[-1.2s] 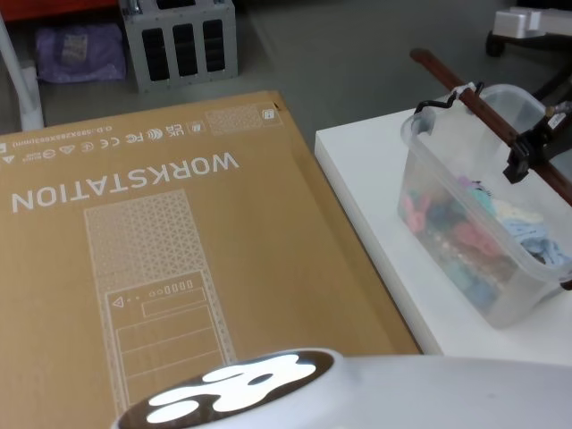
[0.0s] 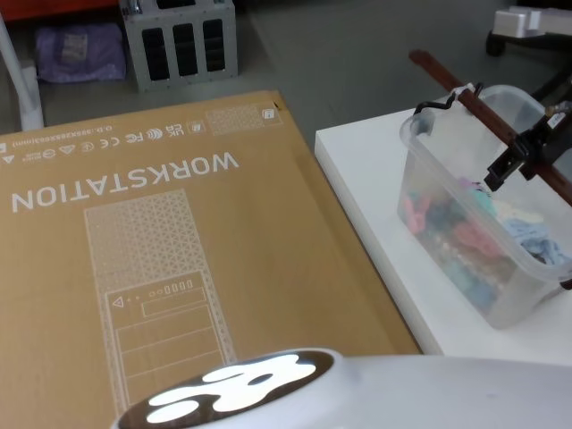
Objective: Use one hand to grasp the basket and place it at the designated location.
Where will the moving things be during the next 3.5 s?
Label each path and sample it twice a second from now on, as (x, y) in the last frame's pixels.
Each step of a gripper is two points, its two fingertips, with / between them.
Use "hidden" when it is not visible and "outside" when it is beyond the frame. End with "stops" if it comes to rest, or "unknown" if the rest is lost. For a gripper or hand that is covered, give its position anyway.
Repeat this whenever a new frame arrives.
black robot gripper: (490, 185)/(499, 187) (502, 196)/(509, 201) (490, 193)/(498, 199) (495, 181)/(503, 187) (495, 164)/(503, 171) (503, 156)/(510, 163) (516, 145)/(523, 152) (528, 134)/(536, 142)

